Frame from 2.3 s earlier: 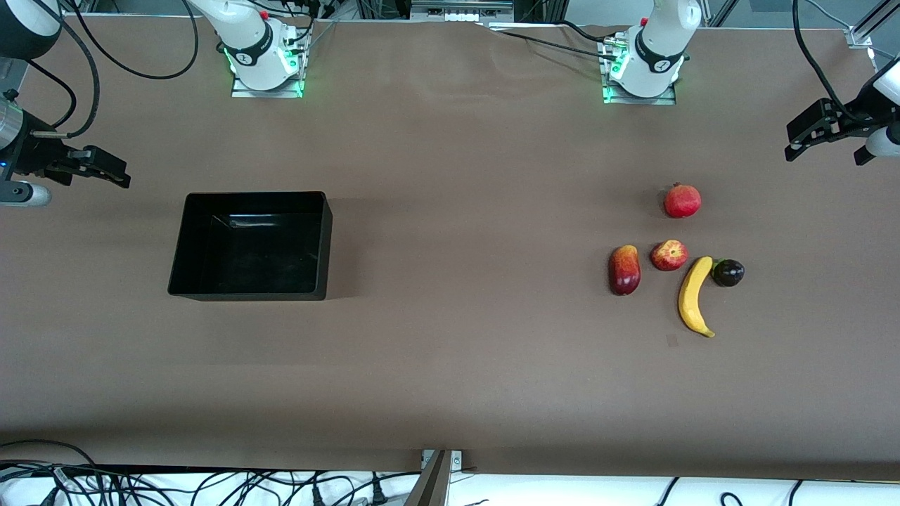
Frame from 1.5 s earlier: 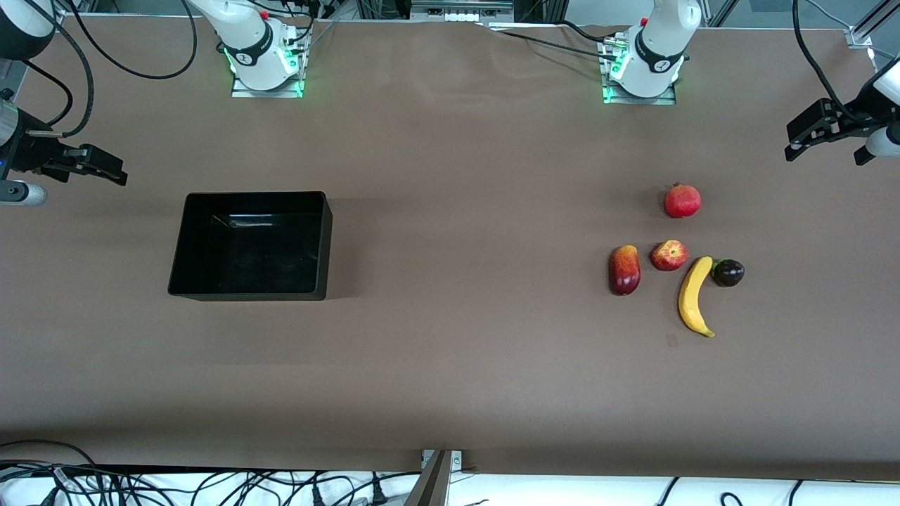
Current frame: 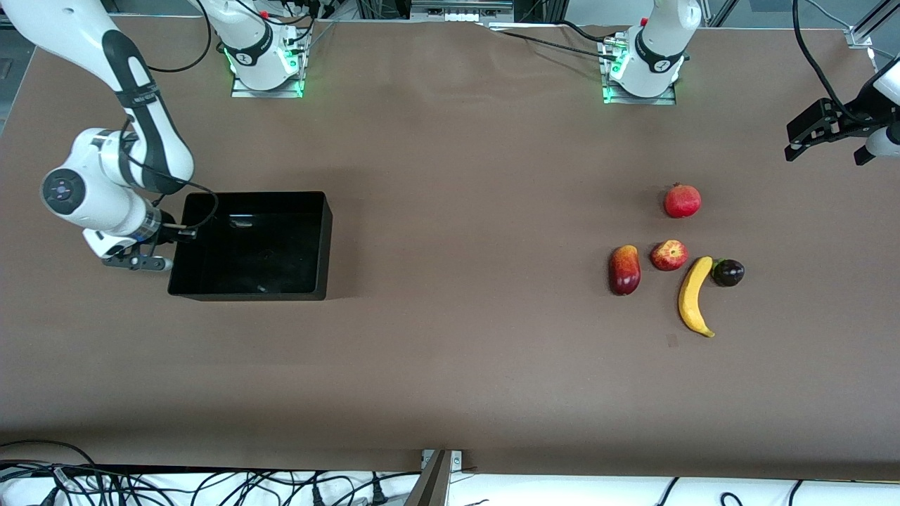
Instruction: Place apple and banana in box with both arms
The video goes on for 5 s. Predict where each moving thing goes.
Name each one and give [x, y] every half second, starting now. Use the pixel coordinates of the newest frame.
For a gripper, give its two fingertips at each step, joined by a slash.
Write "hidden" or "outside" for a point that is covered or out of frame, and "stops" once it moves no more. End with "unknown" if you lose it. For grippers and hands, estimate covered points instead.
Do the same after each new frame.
black box: [252, 246] [245, 251] [252, 259] [353, 252] [469, 243] [525, 234] [536, 228] stops
robot's left gripper: [789, 156]/[853, 160] [789, 156]/[853, 160] [789, 156]/[853, 160] [789, 156]/[853, 160] [789, 156]/[853, 160] [789, 156]/[853, 160] [789, 156]/[853, 160] [789, 156]/[853, 160] [788, 155]/[852, 159] [764, 164]/[823, 169] [700, 208]/[748, 215]
robot's right gripper: [169, 239]/[203, 243] [189, 240]/[195, 241] [184, 241]/[185, 241] [278, 243]/[280, 243] [403, 232]/[404, 232] [462, 224]/[463, 224] [466, 221]/[468, 221] [462, 225]/[468, 224] [428, 227]/[465, 228] [274, 241]/[320, 246] [120, 229]/[171, 232]

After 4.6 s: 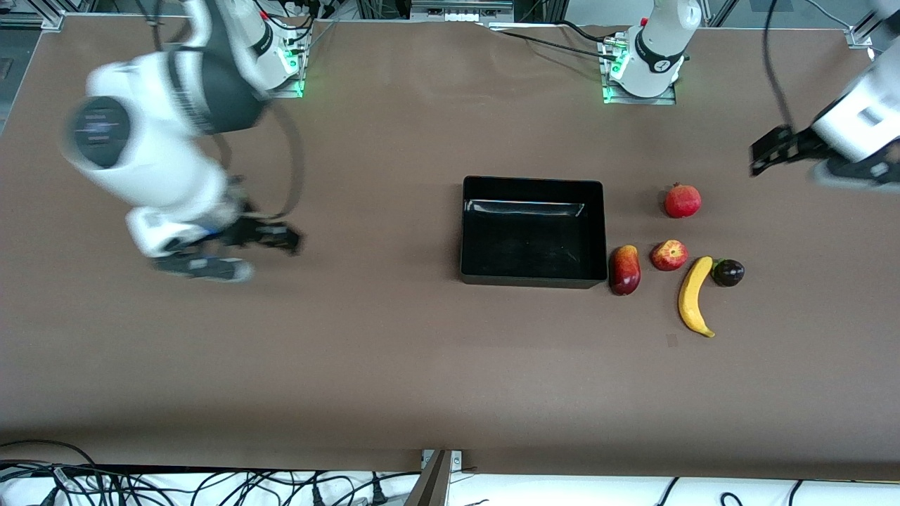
red-yellow apple: [669, 254] [669, 254] [669, 254] [668, 255] [668, 257] [667, 258] [665, 260] [638, 252] [548, 224] hidden hidden
robot's left gripper: [752, 173]/[809, 178] [696, 211]/[743, 218] [667, 233]/[707, 238] [659, 243]/[696, 248] [653, 251]/[689, 256] [650, 253]/[686, 258] [654, 259]/[682, 263] [624, 246]/[656, 255] [532, 219]/[563, 225] [485, 220]/[513, 225] [478, 231]/[508, 235]
robot's right gripper: [245, 244]/[292, 251] [107, 222]/[160, 224] [74, 191]/[130, 193] [84, 182]/[137, 184] [97, 185]/[151, 185] [76, 182]/[128, 186] stops

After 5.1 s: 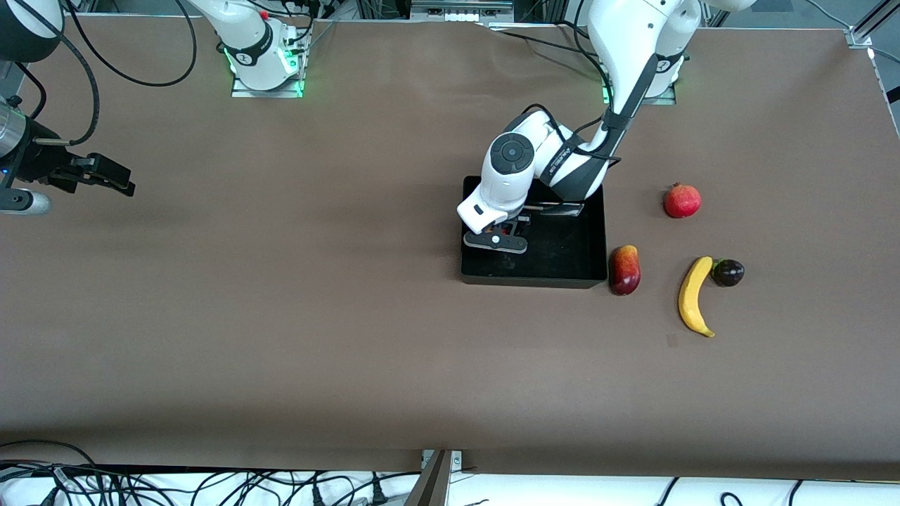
yellow banana: [693, 297] [693, 297] [693, 297] [693, 297] [693, 297] [691, 295] [687, 292] [664, 277] [602, 239] [579, 223] [566, 230]
robot's left gripper: [478, 230]/[509, 235] [476, 231]/[513, 236] [566, 238]/[609, 241] [652, 255]/[693, 261] [671, 277]/[709, 288] [669, 279]/[705, 290] [680, 286]/[693, 290] [645, 272]/[659, 276] [572, 231]/[586, 233] [561, 216]/[574, 219] [550, 230]/[563, 231]
robot's right gripper: [77, 188]/[130, 191] [79, 187]/[132, 190] [80, 186]/[133, 189] [91, 182]/[144, 184] stops

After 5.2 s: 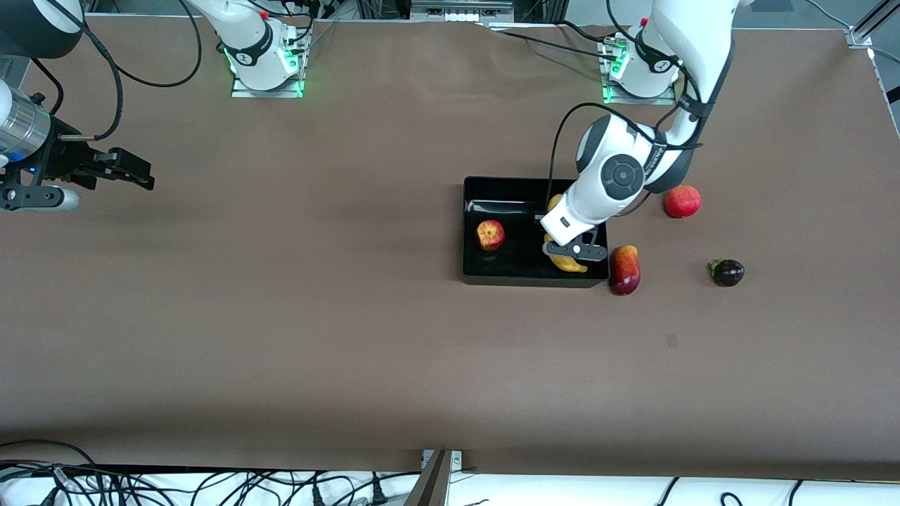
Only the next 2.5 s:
robot's left gripper: [544, 231]/[557, 232] [536, 233]/[551, 235] [535, 228]/[571, 233] [616, 195]/[659, 198] [703, 157]/[756, 156] [707, 156]/[761, 155]

